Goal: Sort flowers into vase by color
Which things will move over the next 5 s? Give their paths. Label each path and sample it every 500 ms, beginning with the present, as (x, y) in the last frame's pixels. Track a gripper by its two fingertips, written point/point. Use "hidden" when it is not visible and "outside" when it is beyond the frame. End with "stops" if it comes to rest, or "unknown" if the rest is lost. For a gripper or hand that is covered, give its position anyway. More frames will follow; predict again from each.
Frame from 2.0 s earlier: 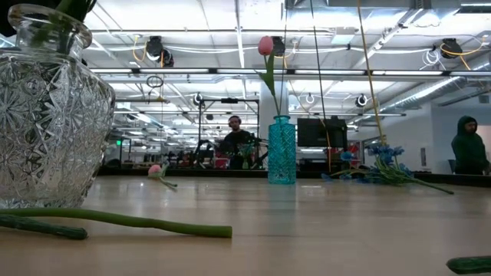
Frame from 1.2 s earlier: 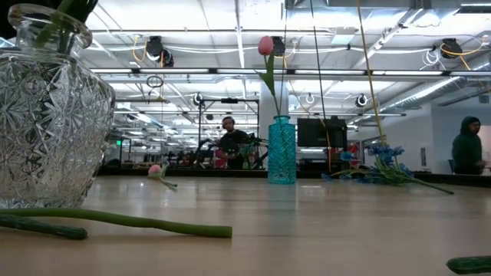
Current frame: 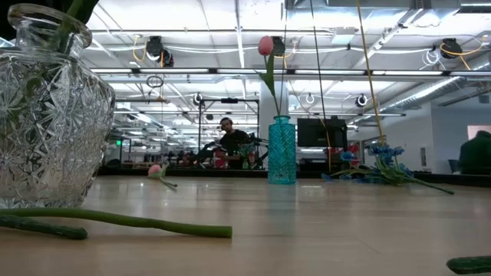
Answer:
robot's left gripper: (86, 68)/(76, 41) (85, 68)/(74, 41) (84, 70)/(73, 43) (83, 73)/(72, 47) (83, 71)/(73, 45) (85, 71)/(77, 44) (88, 69)/(82, 41) (91, 69)/(85, 42) (72, 101)/(80, 76) (61, 91)/(86, 73) outside
robot's right gripper: outside outside outside outside (324, 18)/(340, 33) (381, 69)/(401, 79) (431, 100)/(471, 111) (429, 98)/(469, 110) (414, 138)/(439, 147) (412, 130)/(426, 138) (407, 124)/(416, 131)

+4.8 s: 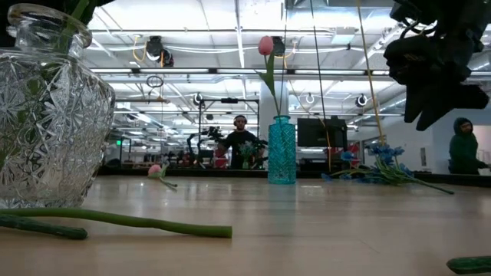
clear cut-glass vase: (49, 115) (50, 115) (50, 115) (59, 117) stops
red flower bunch: (74, 28) (74, 28) (74, 28) (88, 30) stops
light green flower stem: (111, 219) (111, 219) (111, 219) (60, 200) hidden hidden hidden hidden hidden hidden hidden
robot's left gripper: (17, 89)/(60, 74) outside outside outside outside outside (38, 131)/(30, 129) (43, 126)/(30, 124) (42, 100)/(32, 99) (40, 97)/(44, 98) outside/(21, 137)
robot's right gripper: (409, 123)/(419, 130) (405, 125)/(413, 131) (405, 125)/(413, 132) (395, 121)/(404, 128) (390, 117)/(398, 125) (384, 115)/(395, 124) (371, 109)/(383, 119) stops

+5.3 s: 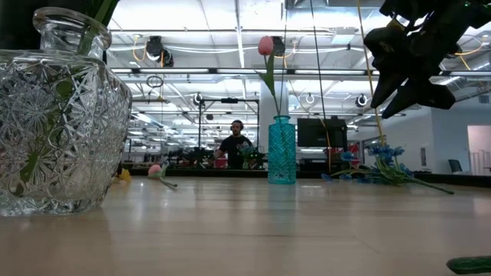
yellow flower bunch: (96, 176) (97, 174) (98, 148) (126, 74) (194, 38) (229, 29) (236, 29) (236, 31) (237, 24) (251, 27) (260, 41)
robot's left gripper: (9, 151)/(33, 151) (16, 185)/(39, 184) (41, 150)/(42, 150) (125, 67)/(126, 67) (194, 49)/(194, 49) (235, 24)/(236, 23) (258, 5)/(258, 4) (239, 21)/(238, 20) (241, 12)/(241, 12) (251, 9)/(251, 8) (265, 26)/(266, 25)
robot's right gripper: (373, 109)/(383, 118) (374, 109)/(383, 118) (376, 108)/(384, 118) (376, 108)/(384, 117) (374, 108)/(385, 118) (373, 113)/(385, 122) (375, 121)/(388, 129) stops

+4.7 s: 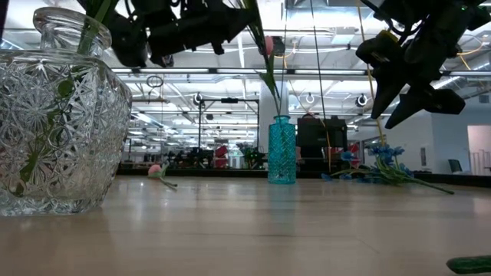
yellow flower bunch: (257, 32) (262, 48) (267, 63) (272, 70) (275, 75) stops
robot's left gripper: (258, 15)/(258, 14) (270, 39)/(270, 38) (272, 66)/(274, 63) (280, 76)/(285, 70) (273, 76)/(278, 69) (253, 78)/(256, 71) (232, 56)/(234, 45) (197, 68)/(200, 56) (174, 94)/(175, 87) (177, 94)/(179, 86) (179, 93)/(181, 85)
robot's right gripper: (374, 120)/(386, 128) (374, 120)/(386, 129) (374, 120)/(387, 129) (374, 120)/(387, 129) (374, 120)/(387, 129) (374, 120)/(387, 129) (367, 115)/(379, 125) (365, 116)/(377, 125) (366, 117)/(378, 126) (376, 135)/(395, 142) (394, 179)/(416, 179)

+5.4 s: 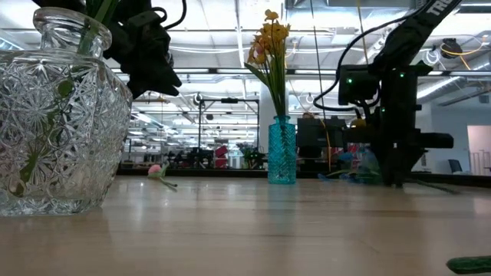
blue flower bunch: (382, 171) (382, 112) hidden hidden hidden hidden hidden hidden hidden hidden hidden
robot's left gripper: (178, 93)/(180, 85) (177, 91)/(178, 81) (174, 83)/(173, 72) (126, 112)/(122, 103) (118, 114)/(111, 106) (94, 125)/(86, 117) (94, 125)/(85, 118) (95, 125)/(87, 117) (95, 125)/(87, 118) (91, 126)/(82, 119) (91, 126)/(82, 119)
robot's right gripper: (392, 191)/(399, 191) (391, 136)/(392, 136) (384, 16)/(384, 16) outside outside outside outside outside outside outside outside

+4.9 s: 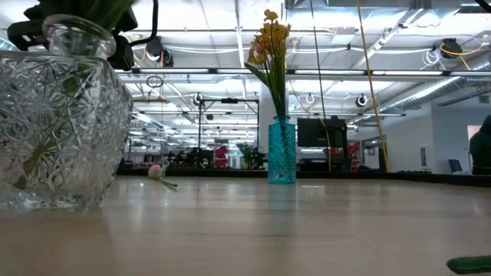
clear cut-glass vase: (64, 120) (48, 119) (31, 118) (14, 117) (9, 117) stops
red flower bunch: (95, 31) (92, 25) (88, 19) (84, 14) (75, 7) (75, 6) hidden hidden hidden hidden hidden
robot's right gripper: outside outside outside outside outside outside outside outside outside (393, 13)/(447, 8) outside

